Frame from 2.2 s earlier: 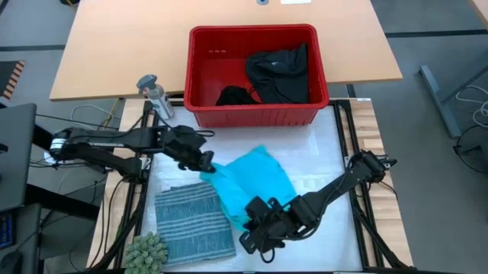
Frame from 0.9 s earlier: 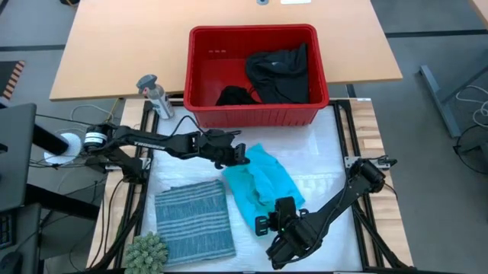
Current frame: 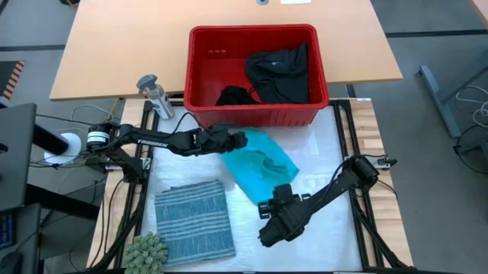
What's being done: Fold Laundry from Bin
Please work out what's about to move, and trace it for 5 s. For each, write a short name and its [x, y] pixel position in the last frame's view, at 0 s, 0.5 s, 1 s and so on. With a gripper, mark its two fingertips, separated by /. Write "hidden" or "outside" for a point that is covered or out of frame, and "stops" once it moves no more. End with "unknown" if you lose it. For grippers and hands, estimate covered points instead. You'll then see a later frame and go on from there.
left gripper: [243, 144]/[244, 142] [242, 139]/[242, 137] [243, 142]/[246, 135] [247, 138]/[252, 131] [245, 135]/[250, 129] [240, 130]/[245, 127] [227, 127]/[231, 125] [226, 135]/[230, 132] [231, 148]/[235, 144] stops
right gripper: [269, 201]/[271, 199] [263, 189]/[265, 187] [262, 177]/[265, 176] [265, 176]/[268, 174] [261, 172]/[267, 167] [262, 160]/[268, 152] [259, 154]/[262, 145] [270, 153]/[273, 143] [285, 170]/[289, 161] [286, 191]/[294, 183] [275, 190]/[285, 182]

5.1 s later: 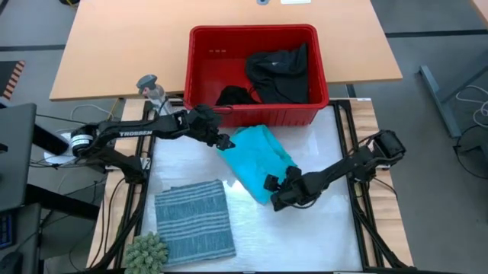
turquoise shirt: [258, 162] [257, 162] [257, 162] [256, 162] [257, 160] [257, 160] [260, 169] [261, 176] stops
left gripper: [231, 148]/[236, 145] [235, 146]/[239, 143] [236, 144]/[238, 142] [236, 143]/[238, 141] [236, 143]/[238, 141] [237, 145]/[239, 143] [239, 162]/[241, 159] [237, 166]/[243, 161] [228, 158]/[236, 150] [227, 163]/[234, 155] [229, 164]/[235, 159]
right gripper: [273, 190]/[283, 181] [276, 192]/[285, 183] [274, 189]/[281, 181] [275, 186]/[278, 184] [276, 180]/[278, 178] [277, 184]/[279, 182] [281, 192]/[283, 190] [285, 200]/[287, 198] [286, 201]/[288, 199] [286, 201]/[288, 199] [280, 196]/[282, 194]

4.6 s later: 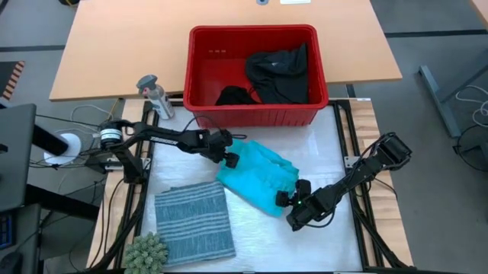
turquoise shirt: [259, 176] [257, 174] [255, 173] [247, 169] [234, 165] [218, 178] [201, 196] [188, 211] [184, 209] [183, 211] [185, 215]
left gripper: [226, 164]/[234, 156] [229, 165]/[235, 159] [232, 166]/[235, 162] [227, 163]/[230, 160] [218, 157]/[219, 155] [201, 167]/[203, 165] [182, 181]/[184, 180] [166, 193]/[168, 192] [159, 196]/[161, 195] [159, 197]/[161, 196] [166, 196]/[169, 195]
right gripper: [286, 201]/[288, 199] [279, 195]/[281, 192] [272, 188]/[274, 186] [261, 182]/[263, 180] [248, 176]/[250, 173] [237, 192]/[239, 189] [227, 213]/[228, 210] [218, 230]/[219, 227] [215, 229]/[216, 226] [209, 234]/[210, 231] [201, 247]/[203, 244]

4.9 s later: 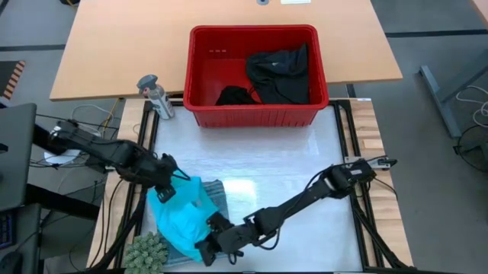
left gripper: [166, 196]/[169, 195] [166, 195]/[169, 193] [170, 200]/[175, 197] [174, 206]/[181, 201] [178, 212]/[187, 205] [179, 201]/[188, 193] [178, 205]/[187, 197] [178, 209]/[186, 200] [177, 209]/[185, 201] [181, 215]/[184, 205] [184, 227]/[184, 215]
right gripper: [201, 245]/[203, 242] [202, 253]/[204, 250] [209, 245]/[211, 238] [217, 236]/[217, 227] [224, 228]/[223, 215] [221, 240]/[224, 229] [213, 243]/[217, 233] [211, 234]/[213, 231] [204, 229]/[207, 226] [206, 232]/[208, 229] [210, 238]/[212, 235]

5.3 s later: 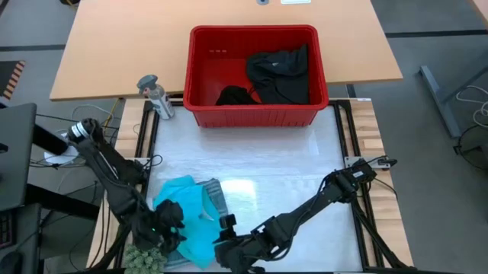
turquoise shirt: [188, 218] [194, 215] [198, 211] [201, 207] [201, 207] [201, 207] [201, 207] [201, 207] [202, 207] [196, 210] [188, 216]
blue striped towel: [194, 224] [195, 221] [197, 218] stops
left gripper: [185, 239]/[184, 226] [195, 233]/[197, 221] [196, 225]/[200, 216] [196, 218]/[204, 210] [196, 218]/[204, 211] [197, 219]/[205, 212] [200, 221]/[208, 213] [210, 221]/[215, 211] [206, 203]/[205, 195] [181, 183]/[186, 179] [181, 170]/[178, 164]
right gripper: [214, 244]/[216, 241] [210, 246]/[212, 243] [214, 248]/[216, 245] [217, 250]/[220, 247] [213, 253]/[218, 245] [211, 250]/[217, 241] [209, 246]/[215, 238] [208, 241]/[211, 237] [202, 238]/[205, 235] [195, 248]/[196, 245] [181, 253]/[182, 250]

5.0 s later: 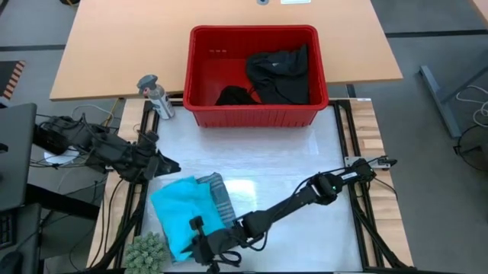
turquoise shirt: [188, 216] [188, 218] [188, 222] [188, 228] stops
left gripper: [181, 170]/[178, 164] [181, 176]/[178, 169] [180, 182]/[180, 176] [180, 194]/[185, 190] [181, 202]/[186, 198] [181, 200]/[186, 196] stops
right gripper: [181, 253]/[182, 250] [183, 253]/[184, 251] [191, 248]/[190, 240] [206, 252]/[203, 237] [215, 237]/[213, 224] [213, 228]/[210, 216] [211, 227]/[208, 216] [210, 225]/[207, 215] [208, 223]/[205, 214] [207, 219]/[205, 216] [207, 215]/[205, 213]

